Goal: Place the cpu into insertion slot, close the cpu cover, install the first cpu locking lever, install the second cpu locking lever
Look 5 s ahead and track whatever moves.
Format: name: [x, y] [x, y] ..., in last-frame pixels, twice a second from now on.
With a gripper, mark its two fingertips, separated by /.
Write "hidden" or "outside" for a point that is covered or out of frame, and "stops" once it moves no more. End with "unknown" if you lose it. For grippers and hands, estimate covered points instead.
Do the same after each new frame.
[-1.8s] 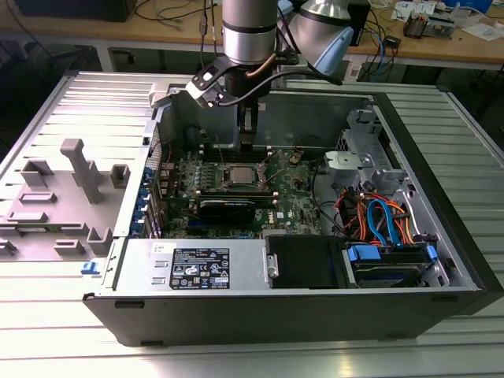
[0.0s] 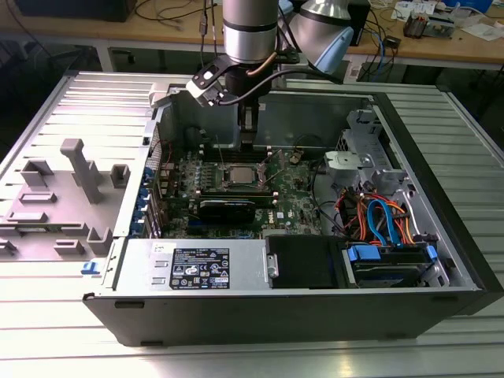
gripper: [247, 150]/[247, 149] [247, 150]/[247, 149] [247, 150]/[247, 149] [251, 150]/[251, 150] [254, 150]/[254, 150] [259, 150]/[259, 150] [262, 150]/[262, 150] [263, 150]/[263, 150] stops

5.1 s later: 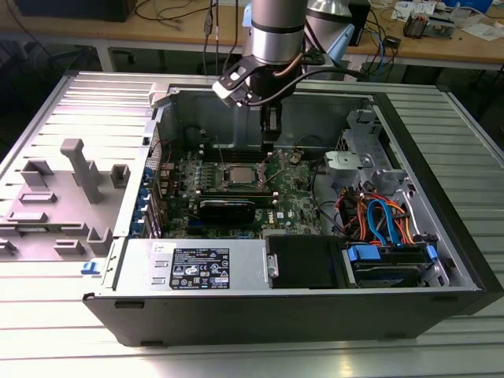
gripper: [267, 150]/[267, 150] [267, 150]/[267, 150] [270, 150]/[270, 150] [274, 150]/[274, 150] [278, 150]/[278, 150] [280, 150]/[280, 150] [284, 150]/[283, 150] [285, 150]/[285, 150] stops

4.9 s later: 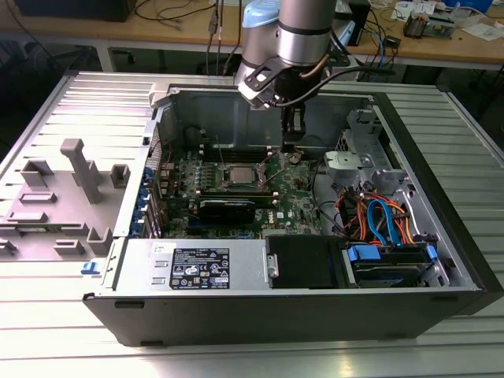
gripper: [287, 151]/[287, 150] [290, 151]/[290, 151] [295, 151]/[295, 151] [296, 153]/[296, 153] [294, 157]/[294, 157] [293, 158]/[293, 158] [293, 159]/[293, 158] [292, 159]/[292, 158] [291, 159]/[291, 159] [288, 159]/[288, 159] [286, 159]/[286, 159]

